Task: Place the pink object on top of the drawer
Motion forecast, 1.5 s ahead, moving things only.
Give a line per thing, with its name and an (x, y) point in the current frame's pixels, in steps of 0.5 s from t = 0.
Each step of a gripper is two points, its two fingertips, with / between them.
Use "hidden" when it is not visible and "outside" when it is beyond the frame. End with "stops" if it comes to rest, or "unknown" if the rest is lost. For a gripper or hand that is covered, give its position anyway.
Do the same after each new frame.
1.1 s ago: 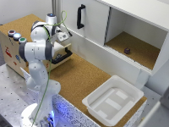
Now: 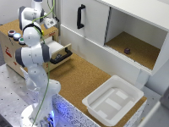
gripper: (38, 29)/(36, 30) (35, 30)/(32, 31) (35, 30)/(32, 32) (38, 25)/(30, 29)

